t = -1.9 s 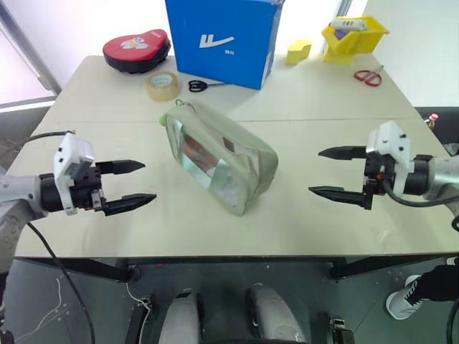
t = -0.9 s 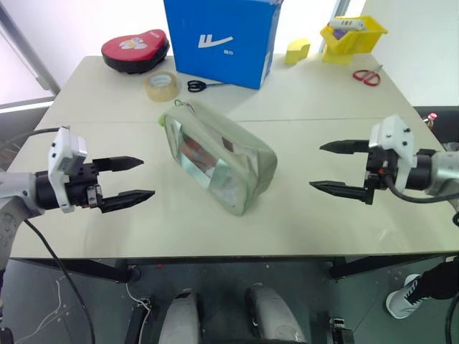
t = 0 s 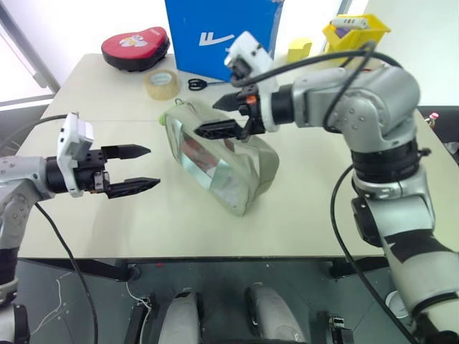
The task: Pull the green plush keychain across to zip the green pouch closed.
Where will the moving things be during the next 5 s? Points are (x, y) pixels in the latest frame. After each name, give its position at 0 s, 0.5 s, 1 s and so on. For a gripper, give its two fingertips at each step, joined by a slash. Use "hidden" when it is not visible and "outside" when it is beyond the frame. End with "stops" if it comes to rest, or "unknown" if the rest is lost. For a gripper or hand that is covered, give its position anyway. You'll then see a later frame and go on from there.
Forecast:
green pouch with clear window: (220, 157) (218, 155) (205, 145) (218, 166) (233, 165) (239, 158) (240, 158) stops
green plush keychain: (165, 120) (160, 119) (132, 113) (134, 129) (162, 134) (175, 130) stops
left gripper: (151, 150)/(161, 181) (151, 155)/(160, 184) (150, 154)/(161, 184) (151, 154)/(161, 185) (150, 153)/(160, 184) (151, 152)/(161, 182) (151, 152)/(161, 183) (153, 152)/(162, 184) (158, 155)/(167, 187) (156, 148)/(166, 178) (147, 124)/(159, 153)
right gripper: (212, 107)/(194, 131) (208, 130)/(192, 150) (214, 118)/(206, 133) (232, 141)/(227, 155) (245, 139)/(240, 150) (249, 144)/(244, 155) (249, 150)/(245, 167) (248, 137)/(251, 178) (269, 111)/(268, 153) (296, 136)/(290, 168) (294, 148)/(288, 157)

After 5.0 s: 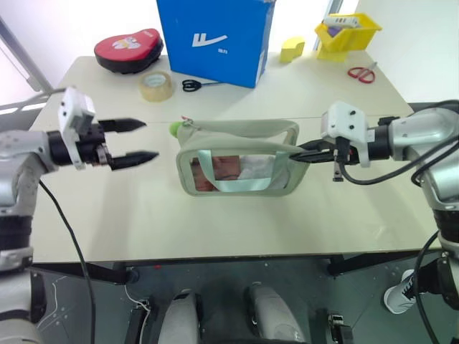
green plush keychain: (177, 128) (177, 128) (181, 124) (181, 123) (180, 122) (188, 113) (217, 117) (221, 134) (221, 132) stops
left gripper: (147, 124)/(159, 153) (164, 112)/(179, 139) (175, 125)/(178, 132) (176, 117)/(180, 131) (177, 118)/(180, 128) (181, 110)/(181, 115) (202, 105)/(201, 117) (204, 112)/(205, 144) (197, 125)/(199, 147) (190, 139)/(192, 151) (186, 146)/(189, 152)
right gripper: (294, 148)/(288, 157) (294, 147)/(288, 156) (294, 147)/(288, 156) (294, 147)/(288, 156) (294, 148)/(288, 158) (294, 149)/(288, 159) (293, 151)/(287, 161) (292, 151)/(286, 161) (292, 148)/(286, 163) (291, 146)/(285, 164) (290, 115)/(285, 151)

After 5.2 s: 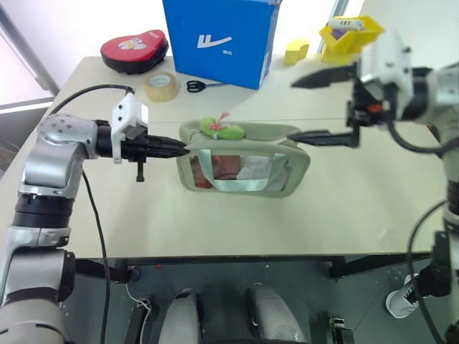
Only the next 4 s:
green plush keychain: (222, 130) (224, 128) (242, 123) (298, 121) (336, 142) (326, 183) (308, 183) (301, 178) (301, 176)
left gripper: (187, 145)/(189, 151) (189, 144)/(192, 150) (188, 144)/(191, 150) (185, 145)/(188, 151) (183, 147)/(186, 153) (184, 150)/(188, 155) (183, 149)/(186, 155) (164, 154)/(168, 174) (146, 159)/(151, 193)
right gripper: (290, 86)/(286, 137) (225, 110)/(226, 137) (247, 121)/(245, 128) (303, 121)/(301, 128) (338, 141)/(336, 147) (325, 181)/(323, 186) (303, 172)/(299, 186) (312, 153)/(306, 181) (322, 140)/(313, 175)

